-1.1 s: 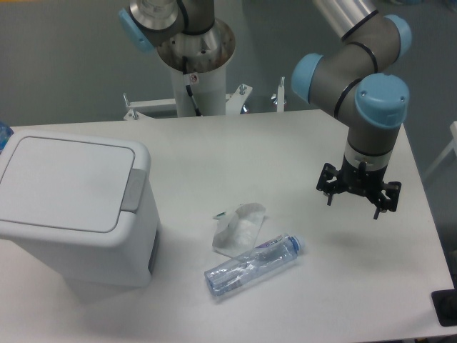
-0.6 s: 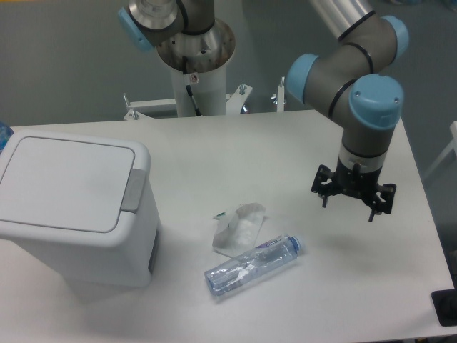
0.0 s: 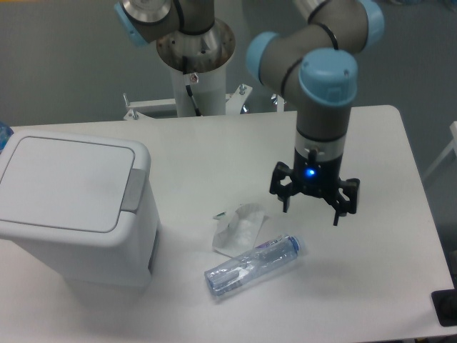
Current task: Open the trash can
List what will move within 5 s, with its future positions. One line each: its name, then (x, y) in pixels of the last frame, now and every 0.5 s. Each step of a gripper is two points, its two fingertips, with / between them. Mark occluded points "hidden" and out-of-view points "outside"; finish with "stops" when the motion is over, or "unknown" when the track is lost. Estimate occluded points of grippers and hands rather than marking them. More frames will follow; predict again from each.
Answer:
white trash can lid: (66, 184) (66, 184) (66, 184) (66, 184) (66, 184) (59, 177) (26, 160) (3, 153) stops
gripper: (332, 222)/(285, 210) (286, 219)/(233, 207) (217, 200)/(158, 190) (188, 195)/(133, 187) (190, 204)/(135, 195) (191, 207)/(137, 199) (190, 208)/(137, 199) (197, 210)/(139, 201) (280, 216)/(227, 213) (344, 230)/(296, 220) (341, 220)/(299, 205)

